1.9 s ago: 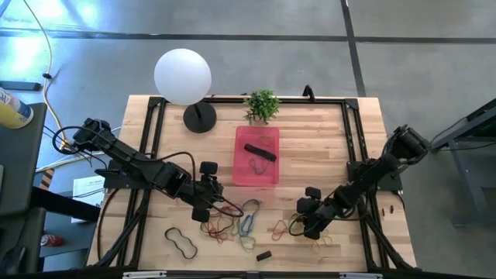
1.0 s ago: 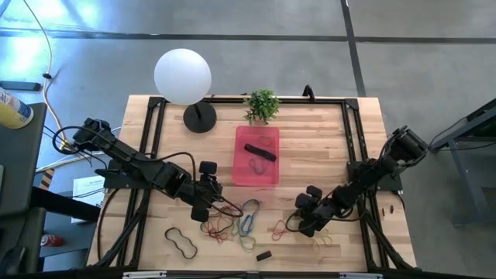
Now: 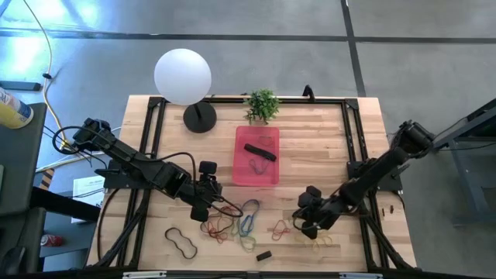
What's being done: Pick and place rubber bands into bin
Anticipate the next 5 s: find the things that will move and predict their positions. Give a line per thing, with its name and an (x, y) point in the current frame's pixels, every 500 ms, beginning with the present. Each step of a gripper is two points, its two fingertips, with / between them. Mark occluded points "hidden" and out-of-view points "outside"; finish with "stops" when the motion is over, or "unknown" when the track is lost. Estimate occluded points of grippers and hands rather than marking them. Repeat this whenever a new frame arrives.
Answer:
light green rubber band: (298, 219) (294, 209) (284, 185) (275, 164) (268, 152) (260, 143) (254, 142) stops
robot's left gripper: (222, 188)/(220, 197) (222, 188)/(220, 197) (223, 188)/(222, 197) (224, 186)/(223, 195) (224, 185)/(224, 193) (225, 184)/(224, 193) (224, 185)/(224, 194) (224, 185)/(224, 193) (223, 189)/(222, 198) (211, 208)/(207, 216) (193, 223)/(187, 231)
robot's right gripper: (293, 215)/(293, 215) (289, 206)/(289, 206) (278, 177)/(278, 177) (273, 147)/(273, 147) (268, 136)/(268, 136) (256, 140)/(256, 140) (248, 134)/(248, 134) (246, 137)/(249, 134) (245, 150)/(248, 145) (261, 178)/(261, 171) (287, 198)/(287, 190)

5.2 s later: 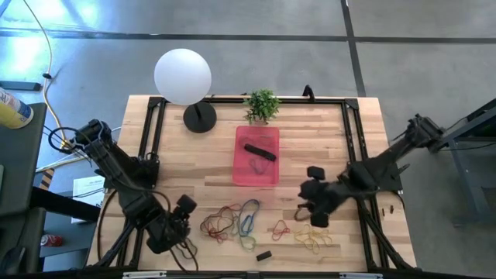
robot's left gripper: (189, 225)/(183, 232) (188, 221)/(183, 228) (189, 219)/(185, 227) (189, 220)/(185, 227) (189, 225)/(184, 233) (187, 232)/(181, 239) (188, 234)/(183, 241) (187, 232)/(182, 239) (185, 235)/(184, 235) (186, 238)/(186, 238) (191, 231)/(191, 231)
robot's right gripper: (298, 205)/(298, 197) (310, 221)/(309, 212) (299, 221)/(298, 213) (295, 215)/(294, 206) (295, 207)/(294, 199) (306, 196)/(303, 188) (306, 193)/(304, 185) (304, 188)/(302, 180) (302, 184)/(301, 177) stops

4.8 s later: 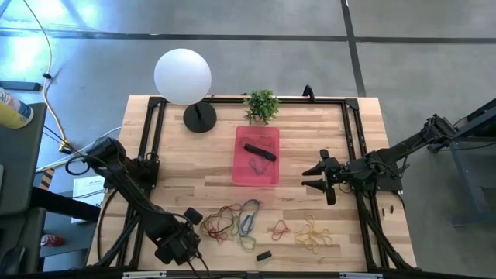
robot's left gripper: (187, 238)/(187, 238) (205, 210)/(205, 210) (239, 169)/(239, 169) (257, 138)/(257, 138) (262, 139)/(262, 140) (259, 146)/(258, 154) (242, 175)/(237, 185) (211, 205)/(206, 214) (209, 212)/(204, 222) (205, 208)/(200, 217) (201, 207)/(196, 216)
robot's right gripper: (302, 182)/(301, 175) (302, 182)/(301, 175) (302, 182)/(301, 175) (302, 183)/(302, 176) (301, 180)/(302, 173) (301, 180)/(302, 174) (304, 190)/(303, 185) (300, 189)/(300, 184) (293, 217)/(291, 210) (289, 235)/(288, 229) (287, 235)/(286, 228)

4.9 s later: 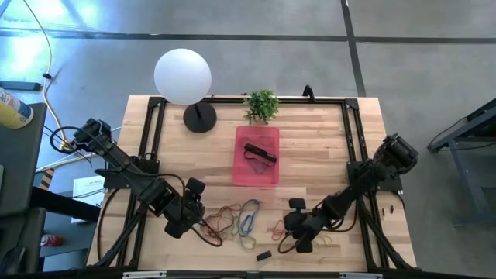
red rubber band: (280, 230) (280, 230) (280, 230) (280, 230) (280, 230) (282, 227) (280, 206) (276, 182) (263, 158) (257, 145) (257, 144)
robot's left gripper: (201, 207)/(197, 216) (199, 207)/(195, 216) (200, 207)/(196, 216) (199, 207)/(195, 216) (199, 207)/(195, 216) (199, 207)/(195, 216) (200, 206)/(197, 215) (202, 205)/(198, 214) (211, 202)/(209, 212) (213, 200)/(212, 210) (215, 197)/(214, 207)
robot's right gripper: (286, 234)/(285, 227) (288, 234)/(287, 228) (289, 233)/(288, 227) (288, 234)/(287, 228) (287, 230)/(287, 230) (287, 226)/(287, 226) (285, 205)/(285, 205) (279, 179)/(279, 179) (266, 153)/(266, 153) (263, 137)/(263, 137) (263, 137)/(264, 135)

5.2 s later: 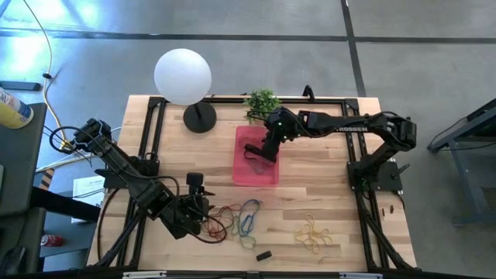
robot's left gripper: (215, 195)/(215, 205) (207, 205)/(204, 215) (211, 210)/(210, 219) (211, 211)/(210, 220) (212, 211)/(212, 217) (213, 212)/(212, 217) (214, 212)/(214, 213) (224, 199)/(224, 199) (226, 194)/(225, 196) (222, 202)/(221, 211) (219, 205)/(219, 211)
robot's right gripper: (263, 141)/(265, 136) (264, 183)/(264, 175) (275, 216)/(275, 209) (288, 223)/(288, 216) (287, 221)/(288, 214) (287, 221)/(289, 214) (287, 221)/(289, 214) (289, 219)/(290, 212) stops

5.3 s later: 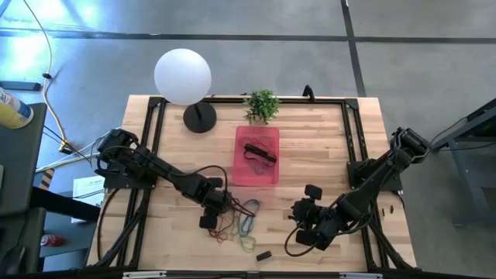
dark brown rubber band: (219, 221) (219, 221) (220, 221) (222, 217) (226, 209) (238, 175) (257, 148) stops
thin red rubber band: (229, 212) (229, 212) (229, 212) (230, 210) (232, 207) (234, 198) stops
robot's left gripper: (219, 205)/(218, 211) (221, 208)/(221, 213) (221, 209)/(221, 209) (226, 201)/(226, 201) (238, 191)/(238, 191) (247, 160)/(247, 160) (258, 140)/(258, 140) (258, 140)/(258, 145) (261, 153)/(259, 164) (228, 194)/(221, 204) (217, 192)/(213, 203)
robot's right gripper: (289, 215)/(291, 208) (290, 215)/(291, 208) (290, 215)/(291, 208) (289, 214)/(291, 207) (288, 211)/(289, 204) (287, 207)/(289, 201) (285, 205)/(287, 198) (284, 203)/(286, 197) (286, 209)/(288, 203) (282, 238)/(281, 231) (303, 232)/(304, 226)

